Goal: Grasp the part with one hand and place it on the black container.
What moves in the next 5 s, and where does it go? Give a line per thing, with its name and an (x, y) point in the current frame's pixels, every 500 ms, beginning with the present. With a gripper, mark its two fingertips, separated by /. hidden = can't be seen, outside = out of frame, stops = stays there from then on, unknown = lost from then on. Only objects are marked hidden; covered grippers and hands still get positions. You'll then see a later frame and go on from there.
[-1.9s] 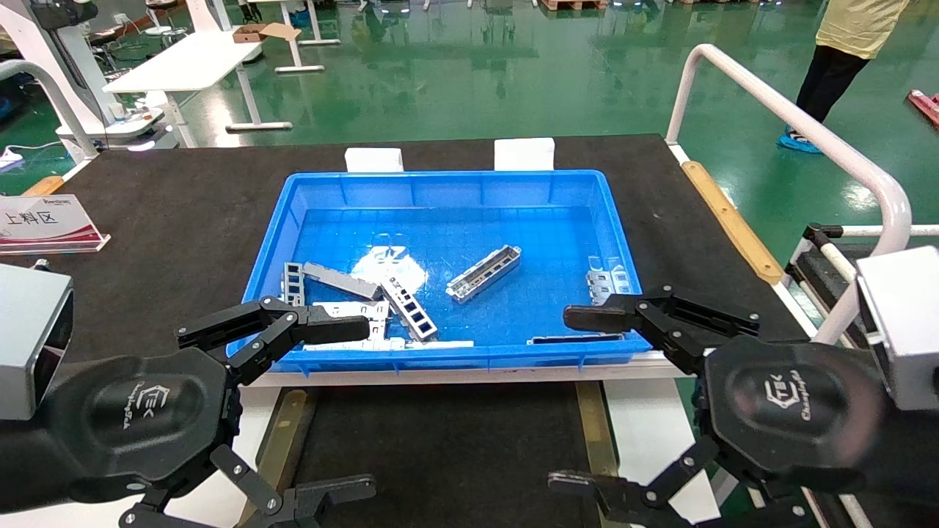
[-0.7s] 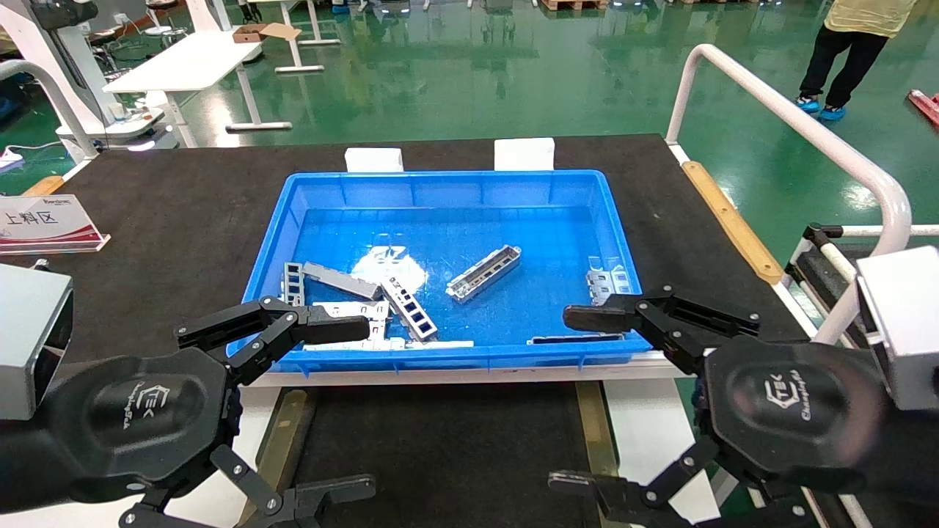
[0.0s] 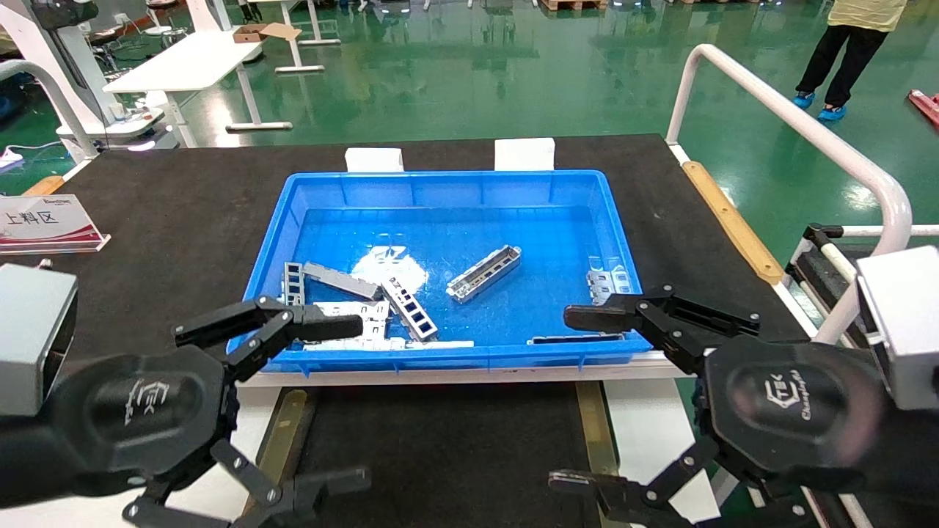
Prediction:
robot's left gripper: (359, 448)/(353, 330) (404, 374)/(389, 283) (435, 281)/(410, 215) (451, 235)/(418, 188) (482, 248)/(448, 205) (500, 279)/(469, 234) (489, 285)/(456, 244) (475, 293)/(441, 255) (469, 298)/(434, 262) (469, 298)/(435, 264) (469, 299)/(442, 274)
robot's right gripper: (612, 467)/(613, 339) (612, 467)/(613, 339) (612, 467)/(613, 339) (612, 467)/(613, 339) (612, 467)/(613, 339) (612, 467)/(613, 339) (612, 467)/(613, 339) (612, 467)/(613, 339) (612, 467)/(613, 339) (609, 463)/(610, 341) (597, 443)/(600, 353)

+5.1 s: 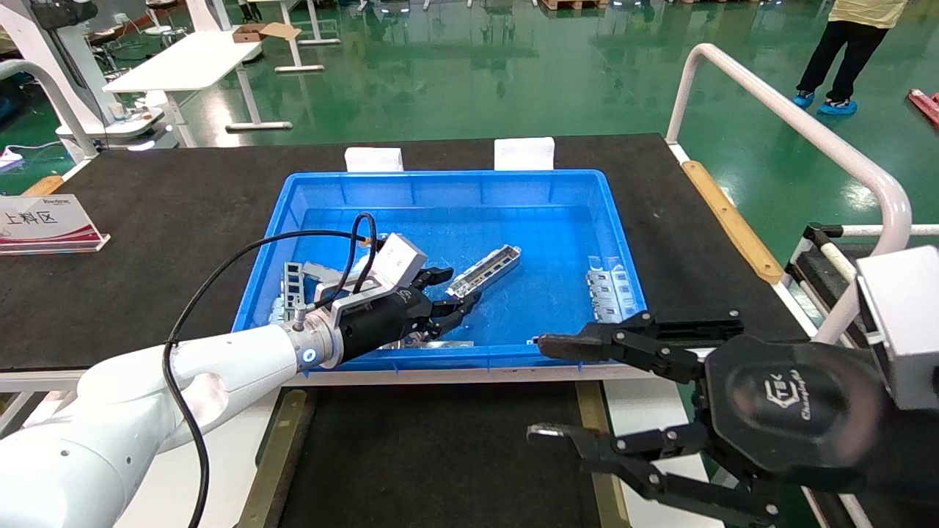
grey metal bracket: (483, 274) (489, 276) (503, 257) (518, 238) (512, 241) (512, 233) (552, 242) (590, 346) (562, 404) (535, 462) (509, 477)
robot's left gripper: (469, 299)/(445, 276) (469, 291)/(458, 281) (474, 268)/(464, 259) (489, 255)/(480, 244) (485, 264)/(477, 252) (486, 251)/(477, 239) (515, 278)/(507, 264) (538, 369)/(531, 353) (517, 448)/(511, 431) (498, 506)/(491, 490) (474, 503)/(466, 491)
robot's right gripper: (594, 437)/(597, 357) (586, 408)/(588, 380) (586, 397)/(586, 390) stops

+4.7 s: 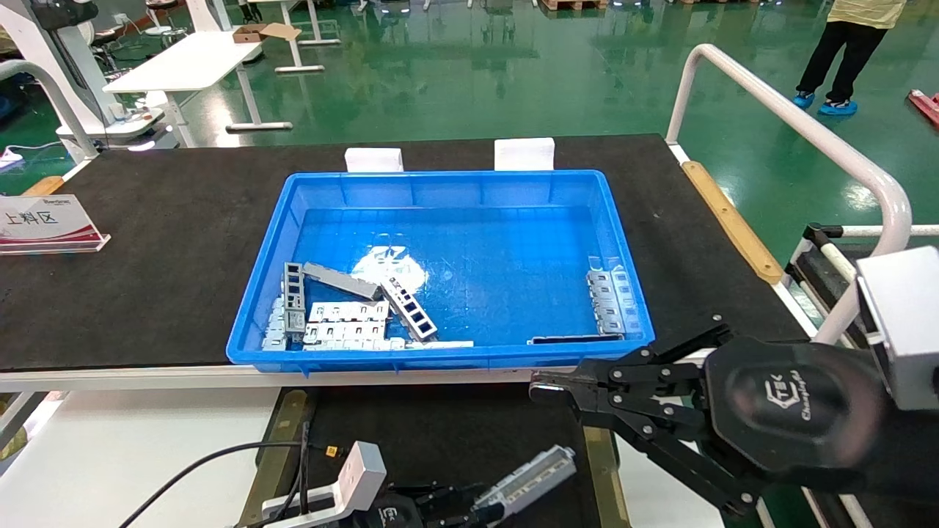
grey metal bracket: (524, 485) (500, 472) (476, 452) (462, 431) (466, 434) (456, 432) (451, 430) (453, 431) stops
robot's left gripper: (487, 508)/(479, 494) (468, 496)/(459, 486) (453, 474)/(443, 469) (445, 459)/(435, 457) (449, 459)/(439, 459) (441, 456)/(431, 458) (439, 454)/(429, 456) (440, 450)/(430, 454) (451, 451)/(429, 453) (440, 458)/(406, 447) (452, 491)/(417, 469)
robot's right gripper: (586, 397)/(586, 391) (586, 397)/(586, 391) (586, 397)/(586, 391) (586, 397)/(586, 391) (586, 397)/(586, 391) (586, 397)/(586, 391) (586, 397)/(586, 391) (586, 400)/(586, 387) (589, 421)/(591, 369) (600, 450)/(603, 349) (610, 465)/(612, 340)

